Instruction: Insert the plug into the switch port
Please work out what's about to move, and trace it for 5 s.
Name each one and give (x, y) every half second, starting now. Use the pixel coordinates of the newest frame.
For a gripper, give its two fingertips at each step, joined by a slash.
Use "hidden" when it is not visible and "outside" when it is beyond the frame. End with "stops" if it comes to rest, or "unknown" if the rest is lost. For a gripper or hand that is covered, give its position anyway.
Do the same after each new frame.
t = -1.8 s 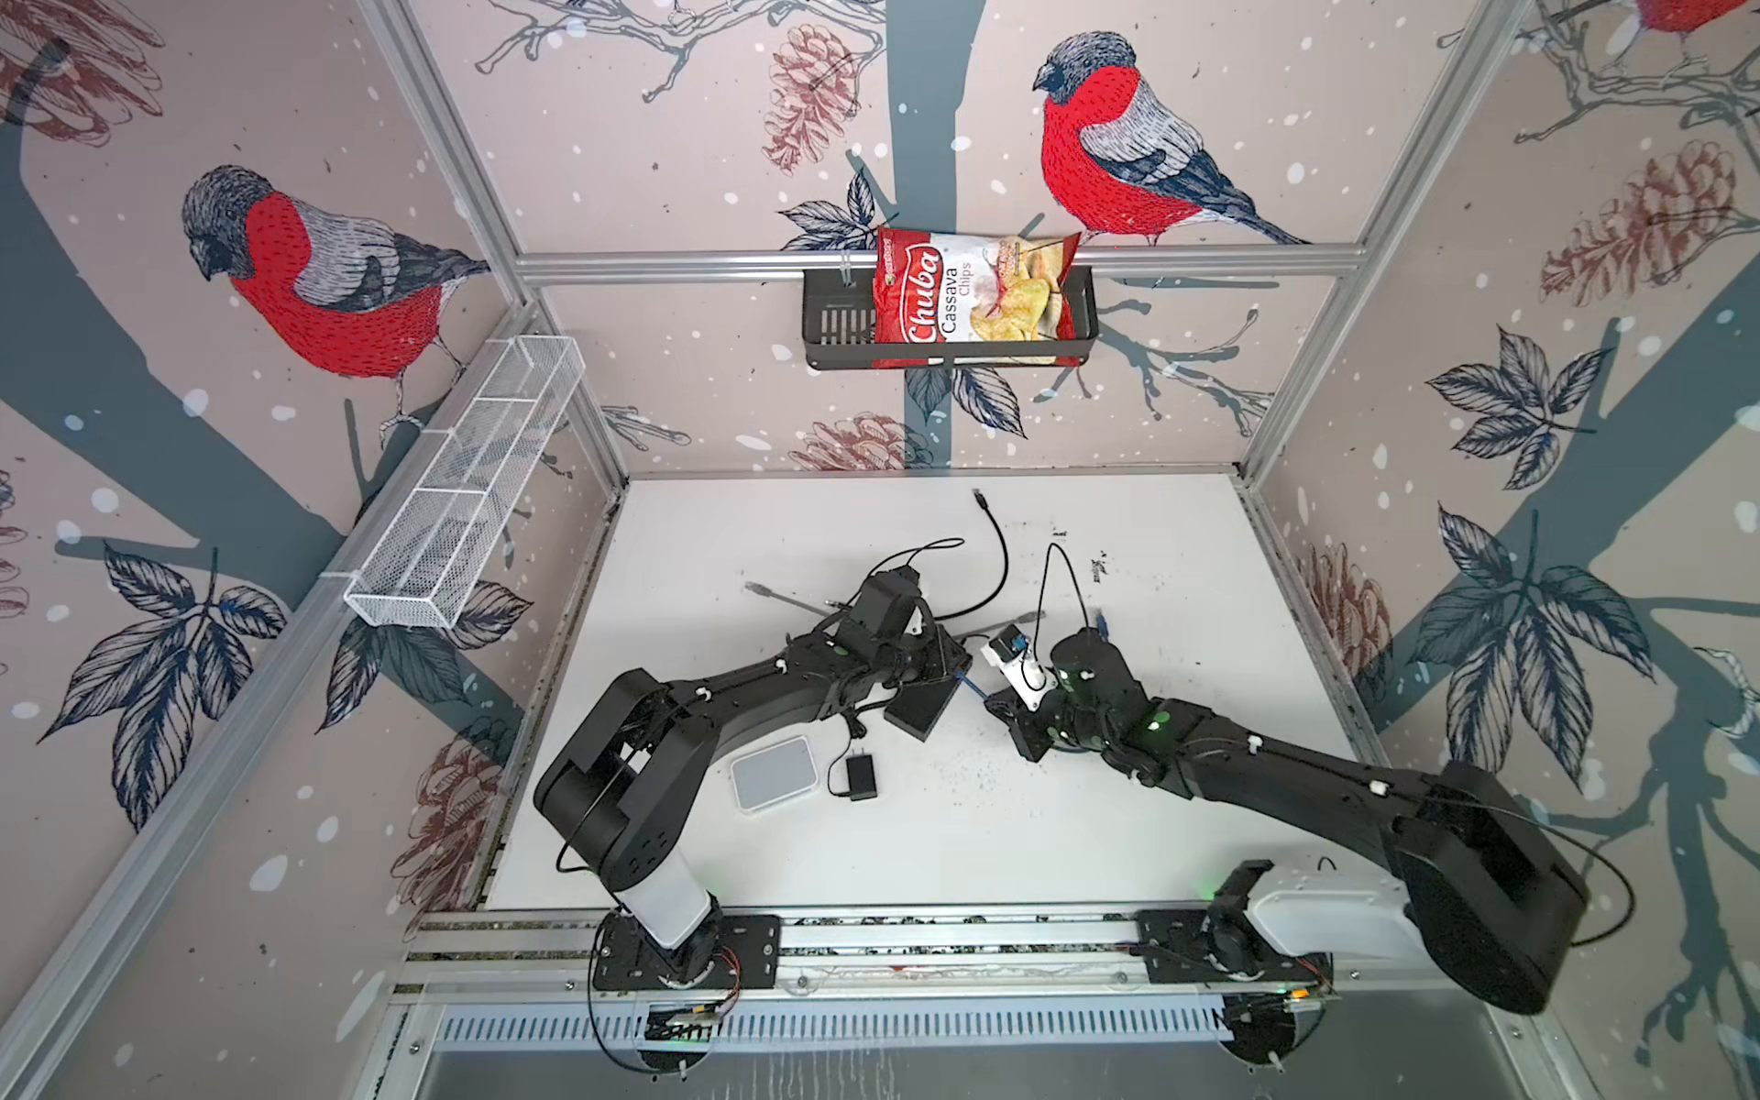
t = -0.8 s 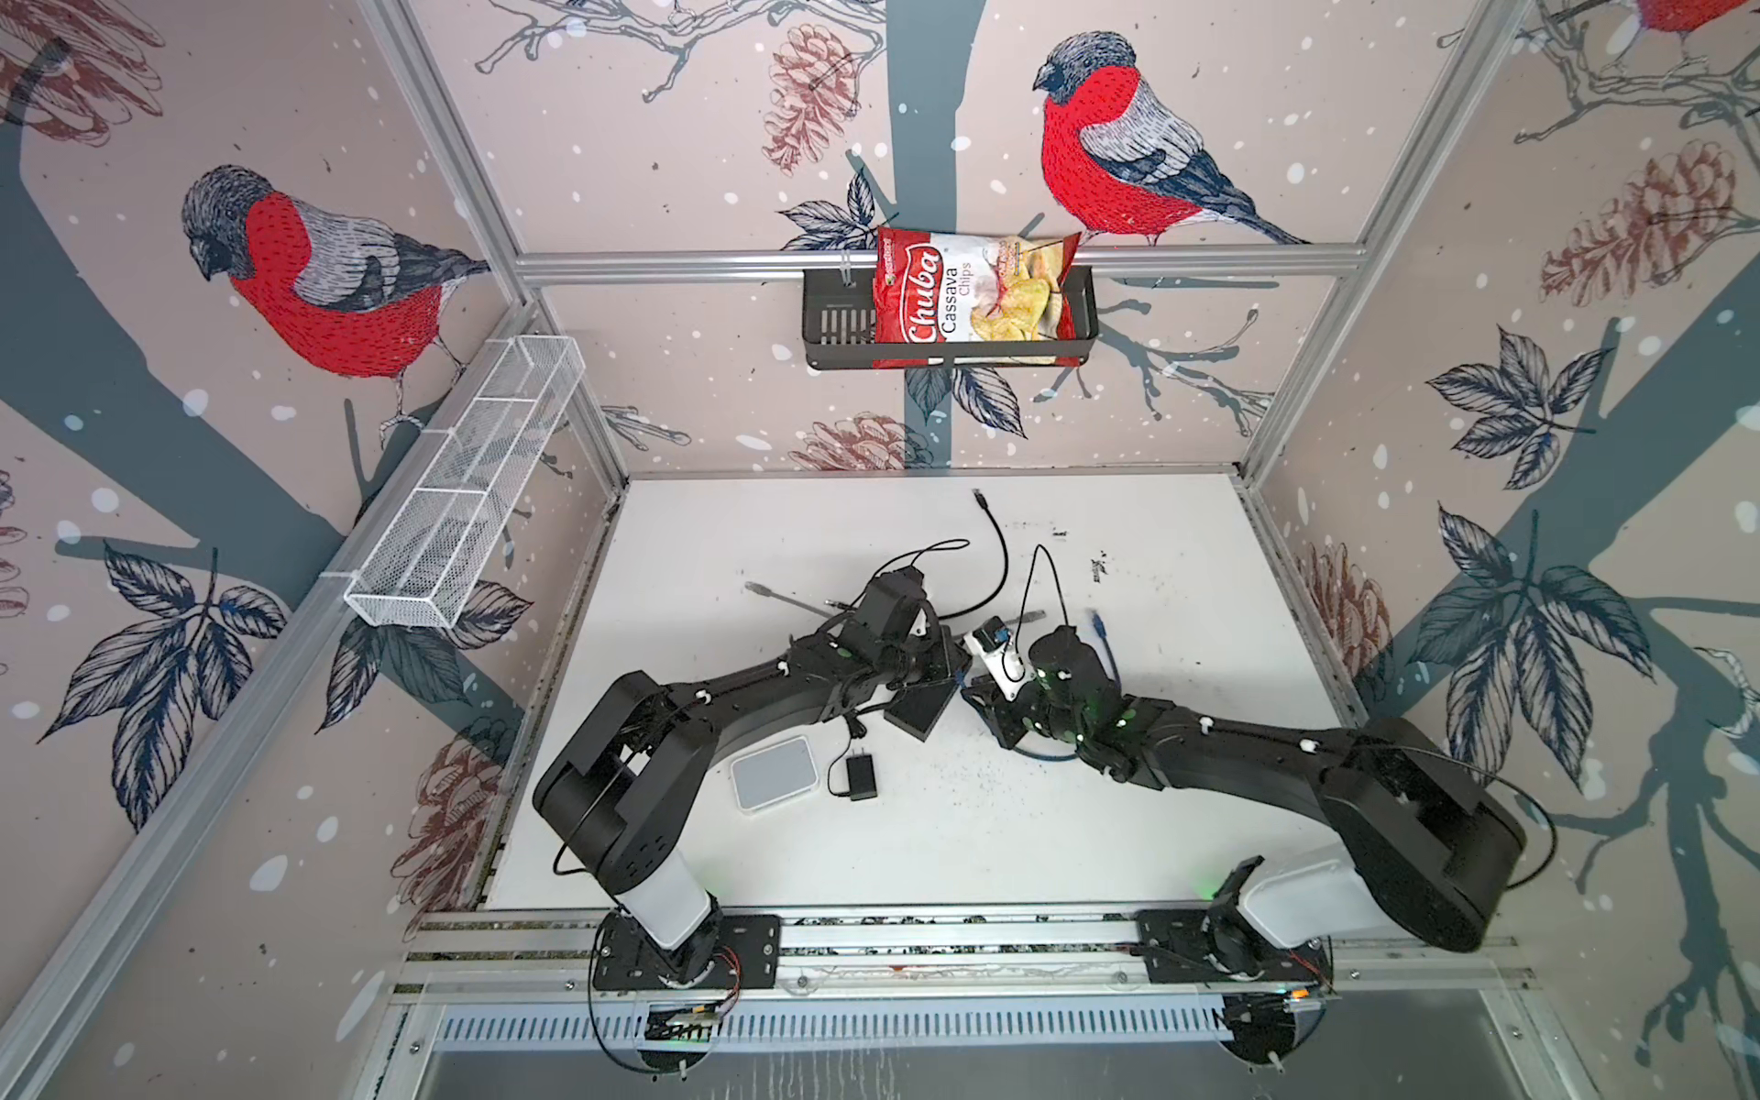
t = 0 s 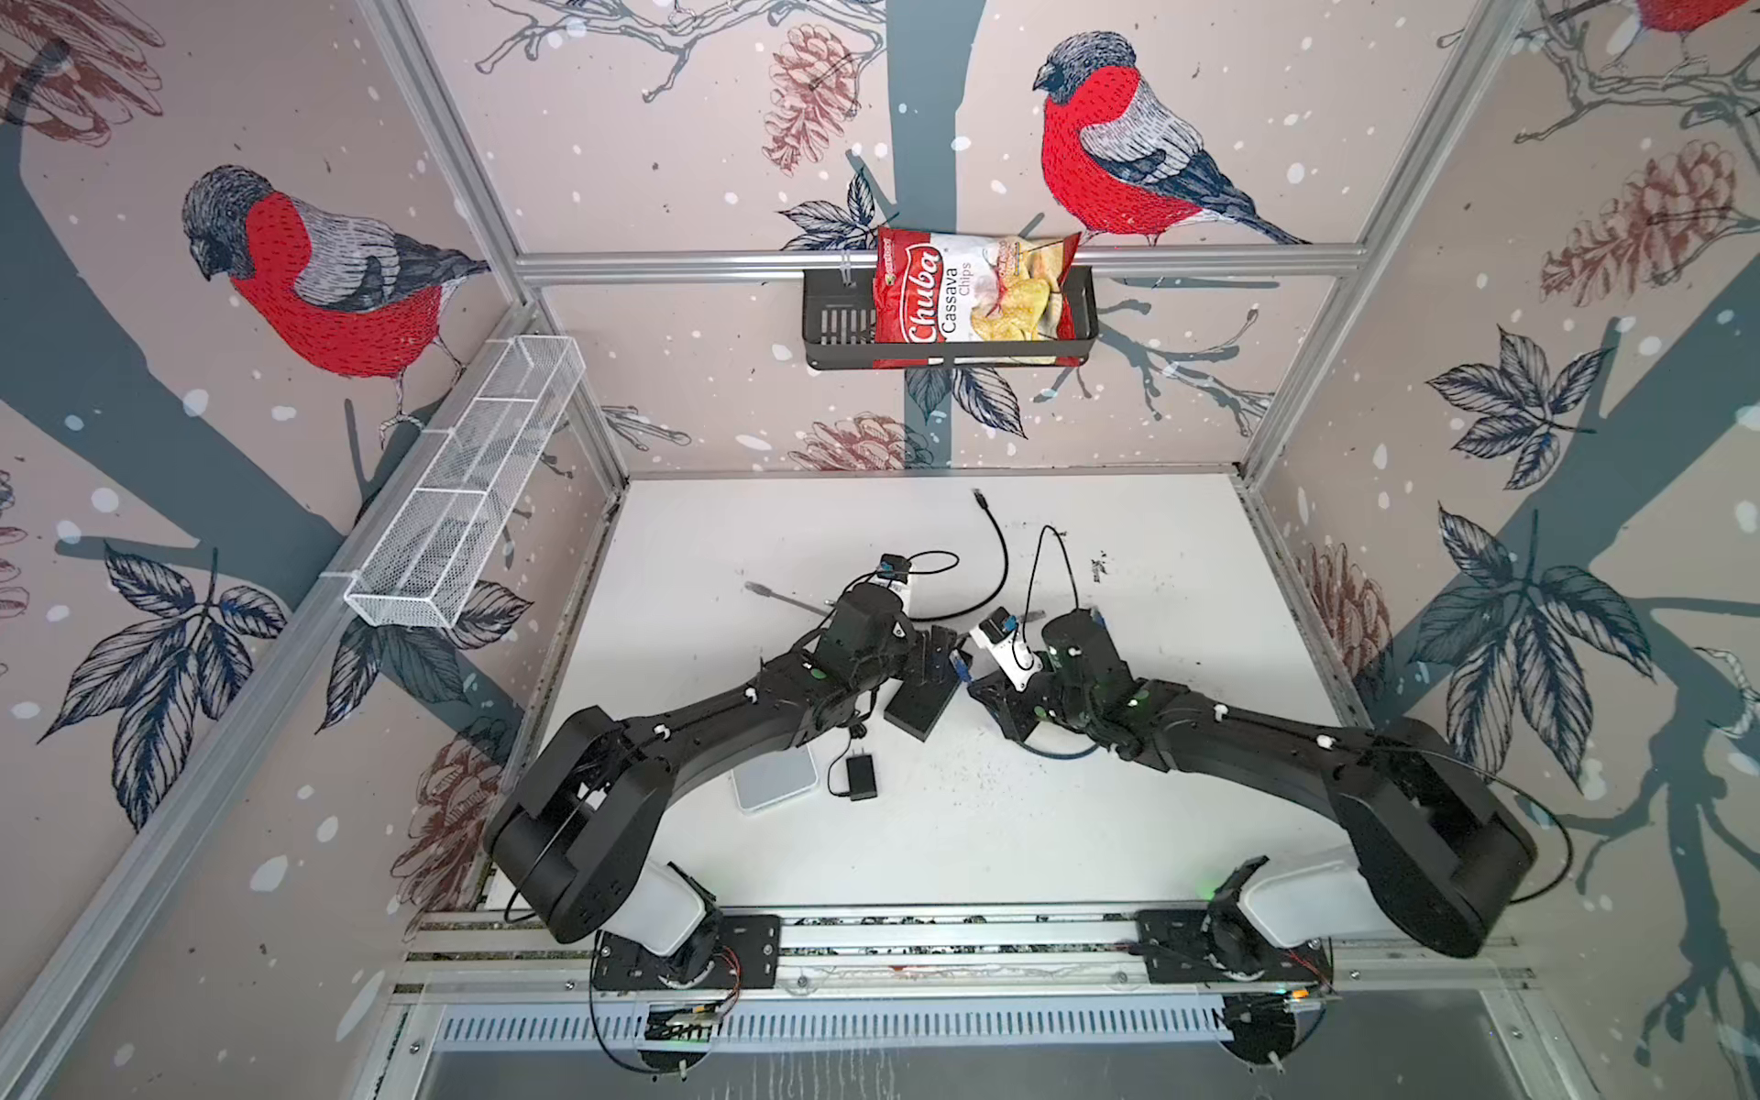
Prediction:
robot's left gripper: (899, 623)/(953, 635) (888, 617)/(930, 672) (921, 653)/(930, 714) (946, 650)/(945, 692) (950, 663)/(946, 690) (951, 678)/(950, 685) (954, 677)/(952, 685) (955, 681)/(954, 690) (963, 691)/(961, 700) stops
robot's right gripper: (971, 691)/(973, 689) (969, 693)/(971, 691) (966, 700)/(967, 698) (967, 708)/(968, 706) (969, 708)/(970, 706) (969, 708)/(970, 706) (970, 715)/(980, 700) (989, 731)/(1001, 704) (986, 715)/(997, 689) (967, 711)/(975, 688) (961, 713)/(968, 692)

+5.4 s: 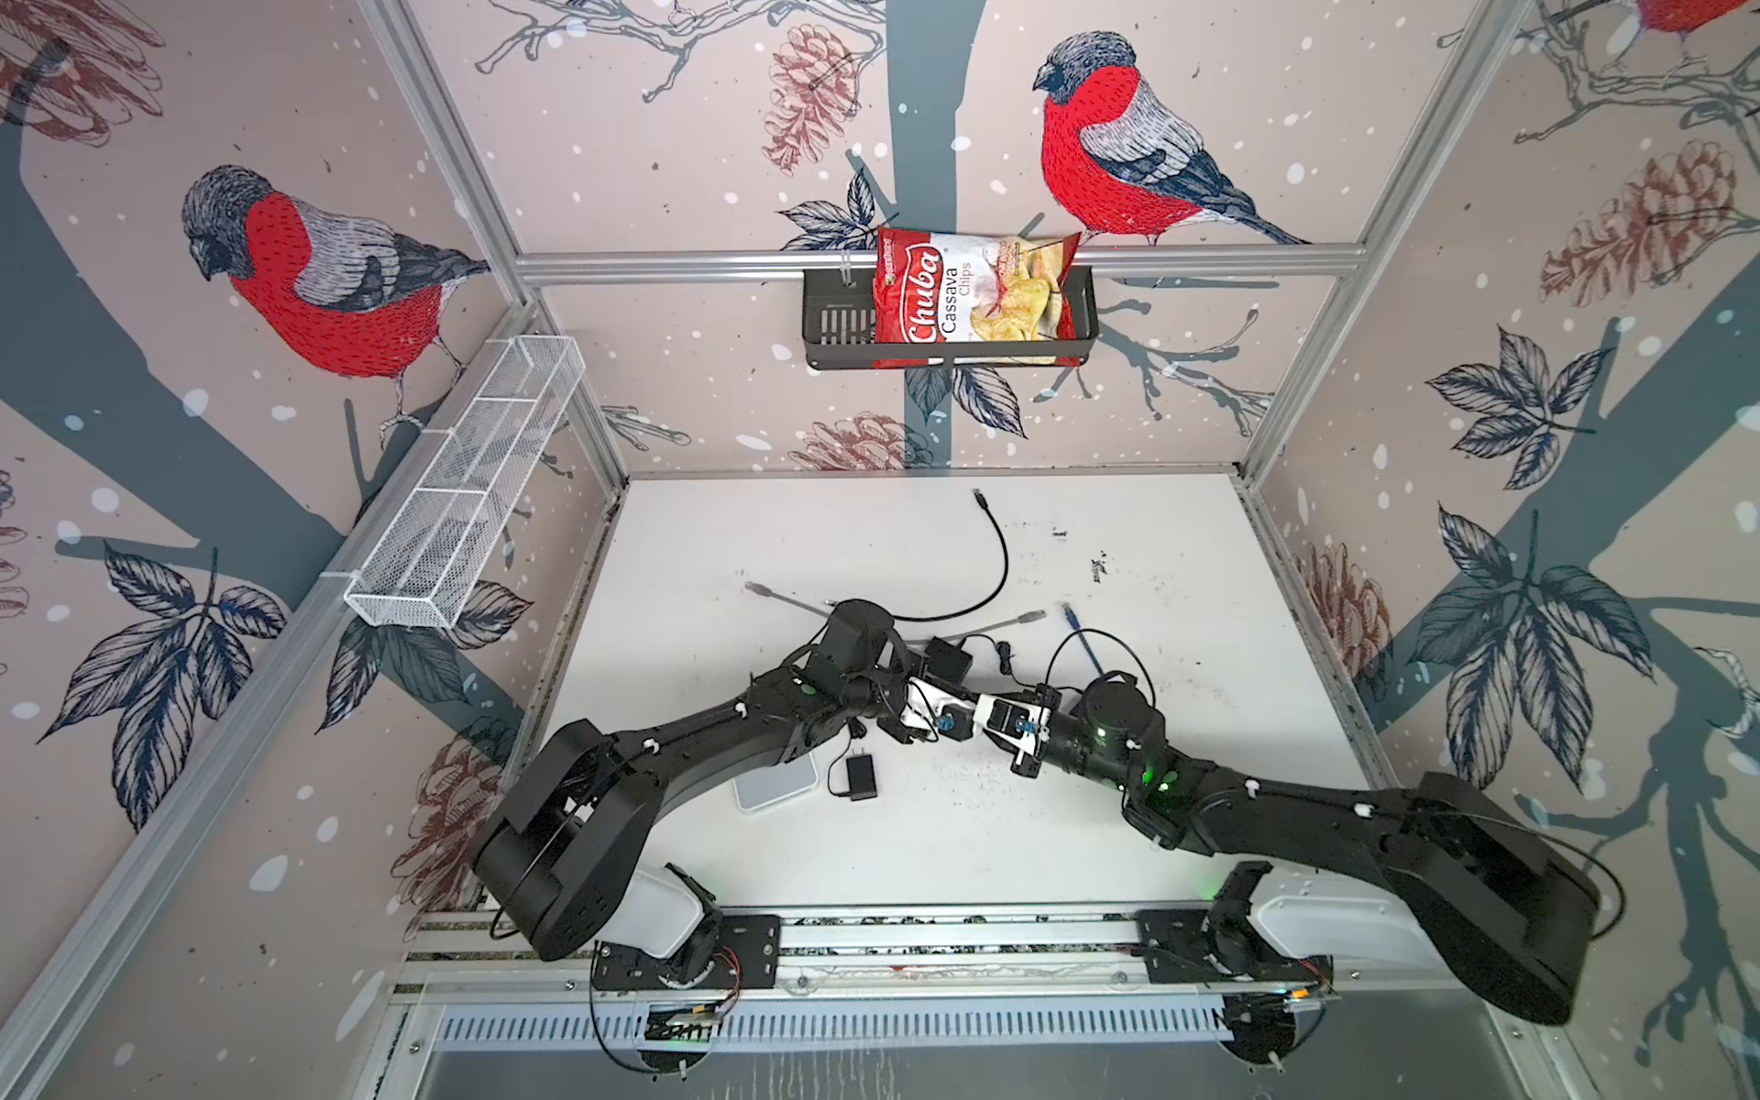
robot's left gripper: (968, 691)/(965, 700) (963, 694)/(961, 704) (952, 659)/(948, 713) (920, 580)/(951, 642) (892, 583)/(944, 603) (898, 635)/(953, 640) (926, 656)/(980, 663) (924, 653)/(981, 658) (866, 634)/(929, 637) (861, 652)/(914, 655) (877, 650)/(922, 652)
robot's right gripper: (962, 713)/(968, 697) (960, 709)/(962, 701) (979, 725)/(982, 718) (992, 727)/(996, 721) (988, 720)/(993, 714) (987, 721)/(992, 716) (990, 722)/(994, 717) (994, 724)/(998, 719) (996, 722)/(1001, 718) (978, 728)/(983, 723) (955, 741)/(959, 736)

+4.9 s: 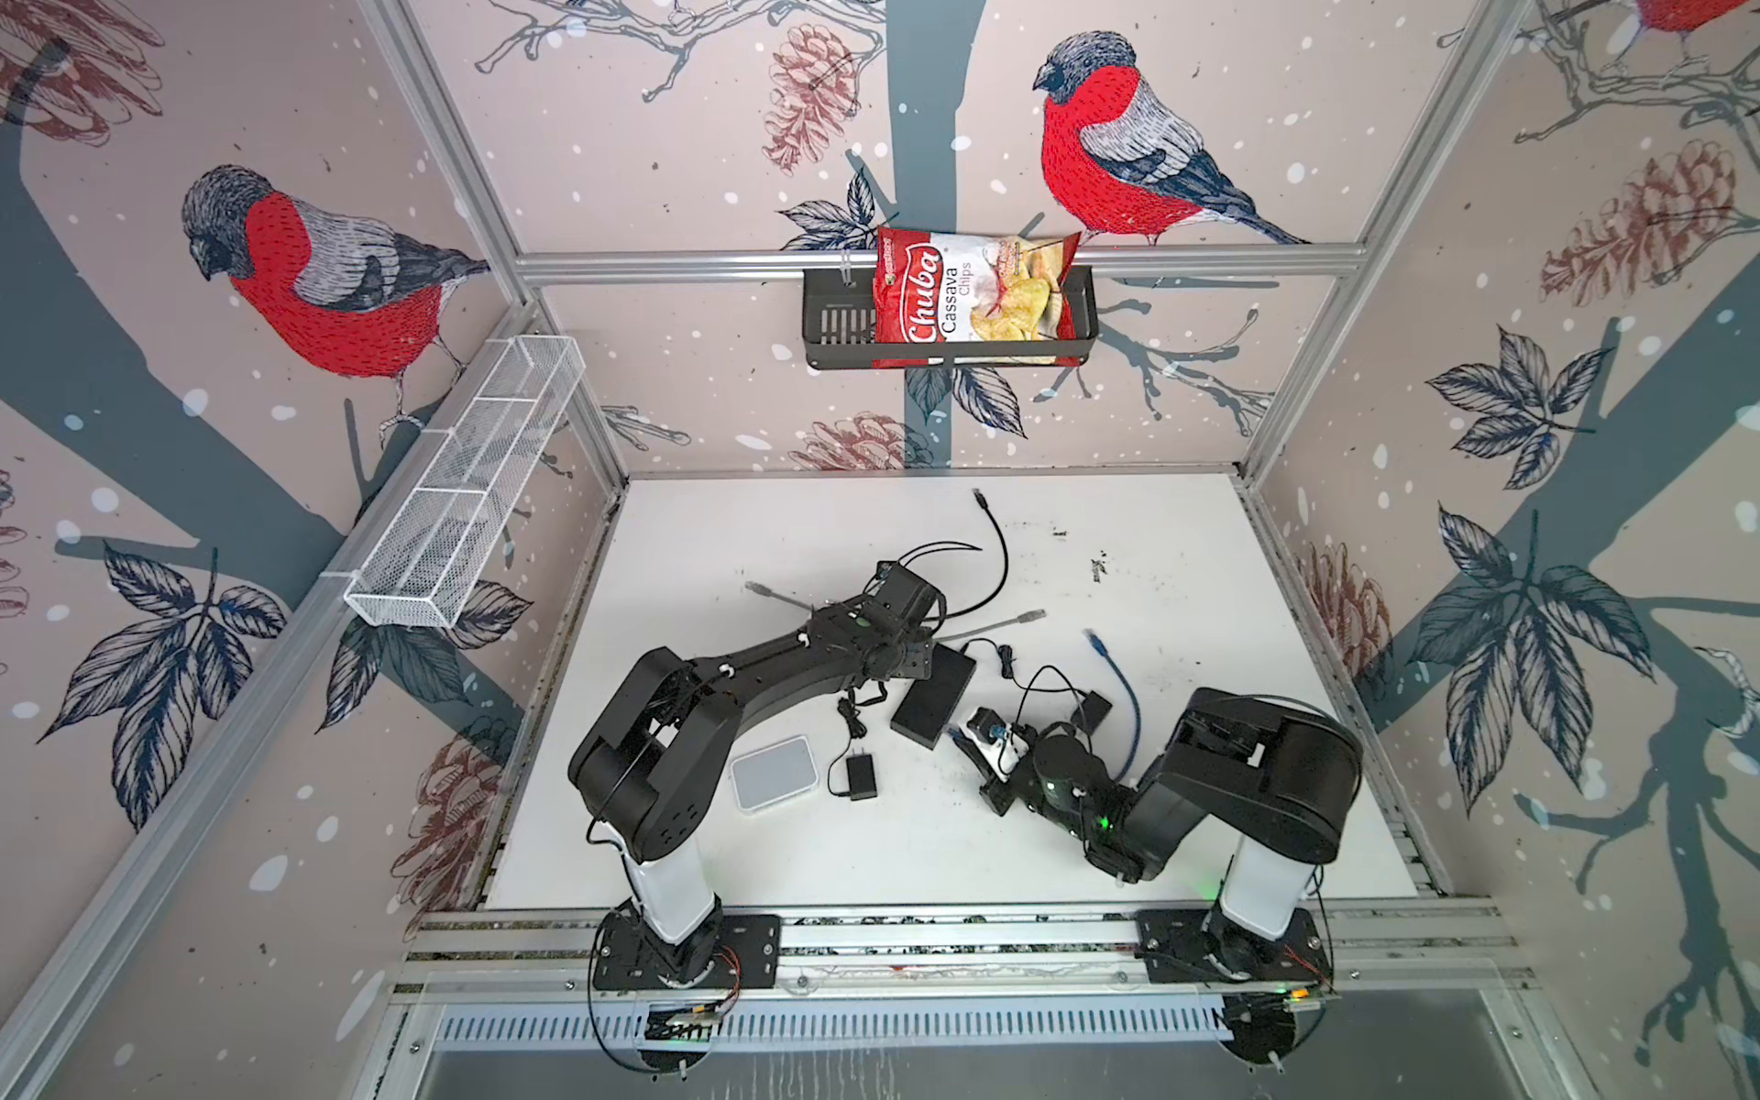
black network switch: (932, 693) (932, 693) (932, 696) (935, 696) (938, 696) (938, 696) (941, 693) (941, 690) (946, 688) (959, 686) (987, 679)
blue ethernet cable: (1075, 731) (1075, 731) (1084, 726) (1086, 726) (1086, 726) (1086, 726) (1086, 726) (1089, 723) (1089, 723) (1093, 727) (1114, 737)
robot's left gripper: (872, 649)/(918, 651) (893, 656)/(921, 657) (900, 660)/(921, 661) (906, 667)/(921, 667) (908, 670)/(922, 670) (917, 668)/(923, 668) (930, 663)/(932, 663) (931, 658)/(933, 658) (936, 655)/(938, 655) (945, 658)/(946, 658) (942, 659)/(965, 660)
robot's right gripper: (957, 740)/(961, 734) (968, 734)/(972, 729) (965, 722)/(970, 717) (971, 721)/(976, 716) (969, 724)/(973, 719) (967, 722)/(971, 717) (963, 720)/(968, 715) (961, 714)/(966, 709) (963, 712)/(968, 707) (975, 714)/(981, 710) (1004, 711)/(1010, 707)

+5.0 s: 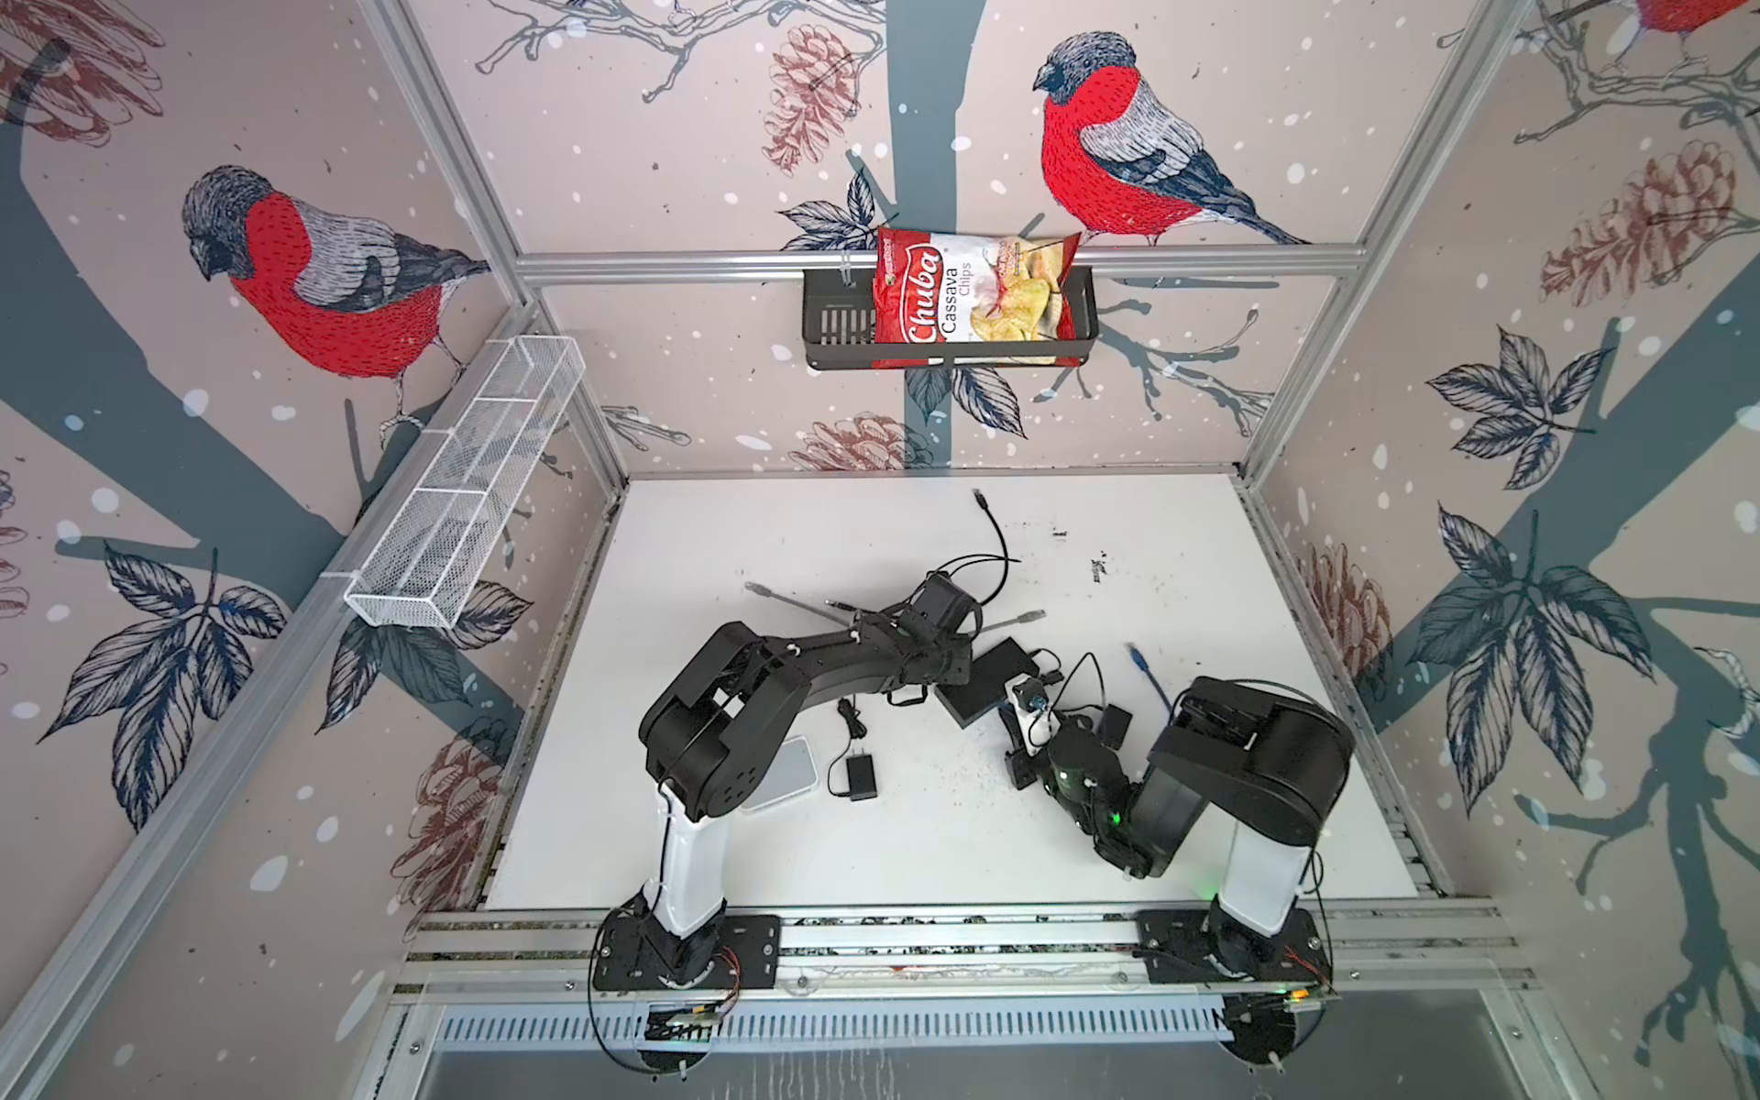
black network switch: (987, 679) (1037, 660) (1059, 643) (1056, 638) (1053, 638) (1053, 638) (1053, 638) (1067, 632) stops
blue ethernet cable: (1114, 737) (1147, 751) (1166, 751) stops
black power adapter: (1111, 726) hidden hidden hidden hidden (1141, 756) stops
robot's left gripper: (942, 659)/(965, 660) (927, 653)/(954, 654) (921, 650)/(948, 651) (915, 650)/(943, 651) (913, 651)/(940, 651) (909, 648)/(936, 649) (893, 642)/(920, 641) (885, 640)/(917, 639) stops
robot's right gripper: (1004, 711)/(1010, 707) (1048, 691)/(1059, 689) (1067, 669)/(1085, 670) (1056, 665)/(1091, 666) (1042, 662)/(1105, 665) (1017, 647)/(1079, 640) (1012, 645)/(1072, 634) (1036, 620)/(1096, 618) (1032, 608)/(1092, 607) (1028, 642)/(1092, 641) (1006, 661)/(1067, 661)

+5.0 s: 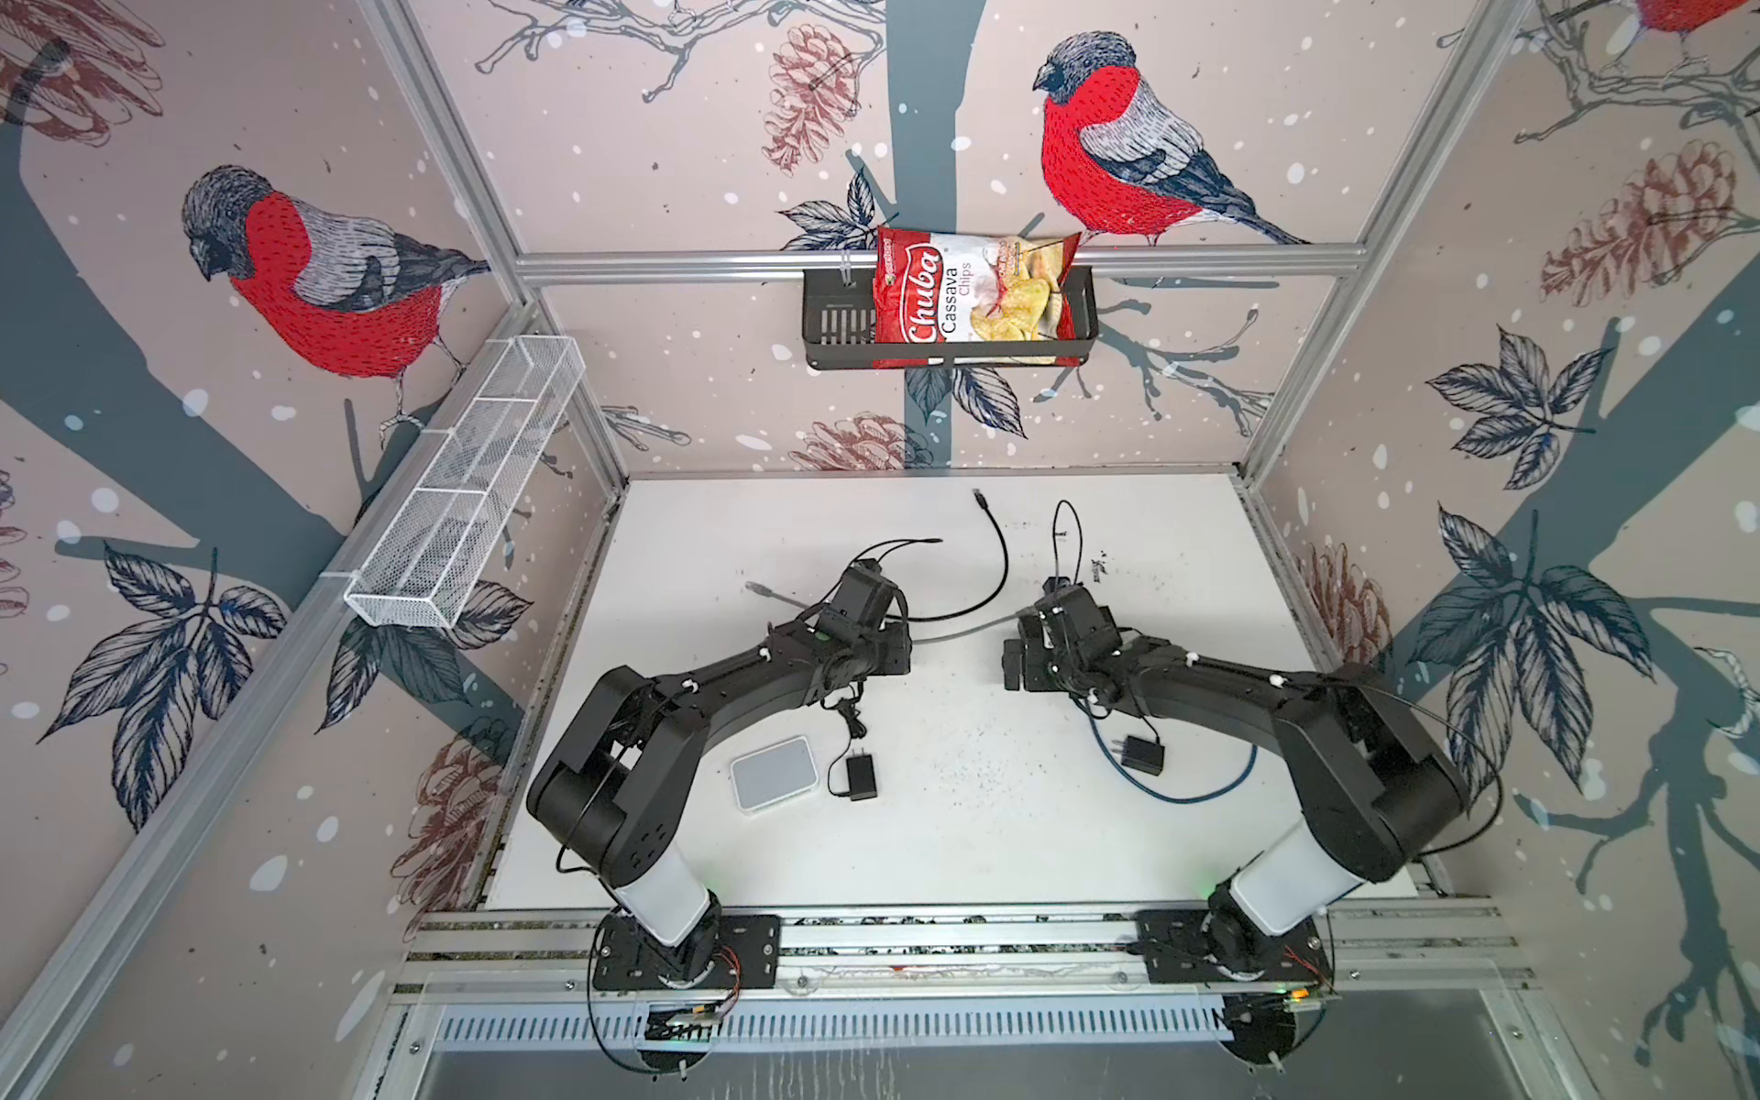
black network switch: (1067, 632) (1084, 624) (1104, 602) (1117, 586) stops
blue ethernet cable: (1169, 748) (1180, 740) (1185, 721) (1188, 708) stops
black power adapter with bundled cord: (855, 759) (855, 759) (855, 759) (855, 759) (855, 759) (855, 759) (855, 759) (855, 759) (857, 759) (884, 763) (891, 764)
black power adapter: (1141, 754) (1150, 742) (1155, 722) (1158, 709) (1158, 709) hidden hidden hidden hidden hidden hidden
robot's left gripper: (876, 645)/(909, 644) (876, 646)/(909, 645) (874, 642)/(907, 641) (859, 637)/(897, 634) (822, 655)/(869, 649) (765, 682)/(827, 665) (740, 691)/(803, 667) (741, 686)/(803, 661) (745, 685)/(807, 660) (761, 682)/(822, 662) (774, 679)/(834, 663)
robot's right gripper: (1006, 661)/(1067, 660) (1023, 637)/(1083, 644) (1035, 597)/(1092, 604) (1025, 601)/(1081, 605) (986, 605)/(1046, 593) (976, 595)/(1041, 582) (869, 665)/(906, 628) (839, 696)/(862, 668) (846, 691)/(850, 686) (906, 701)/(908, 699) (910, 701)/(921, 689)

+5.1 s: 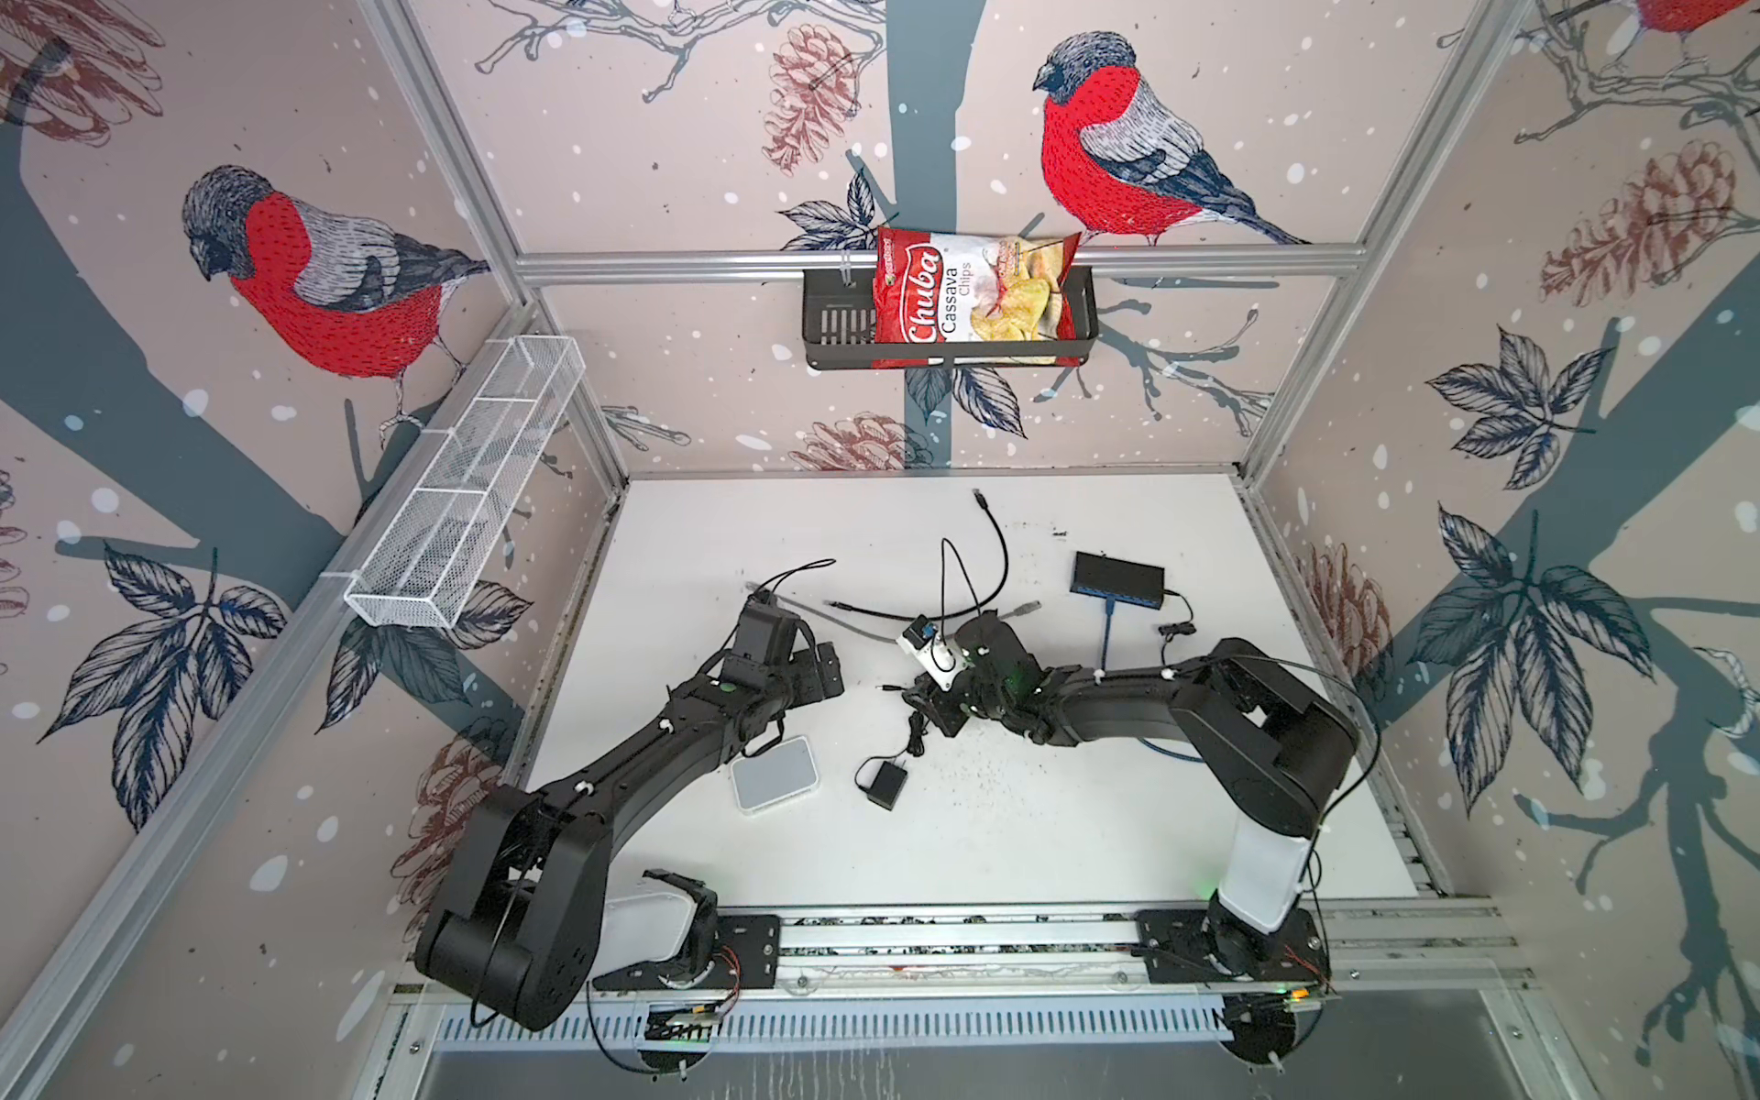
robot's left gripper: (774, 679)/(834, 663) (776, 680)/(836, 663) (774, 680)/(834, 664) (768, 681)/(829, 665) (769, 628)/(834, 625) (769, 615)/(825, 654) (786, 687)/(819, 750) (765, 730)/(793, 794) (757, 740)/(784, 804) (752, 754)/(777, 816) (757, 763)/(773, 811)

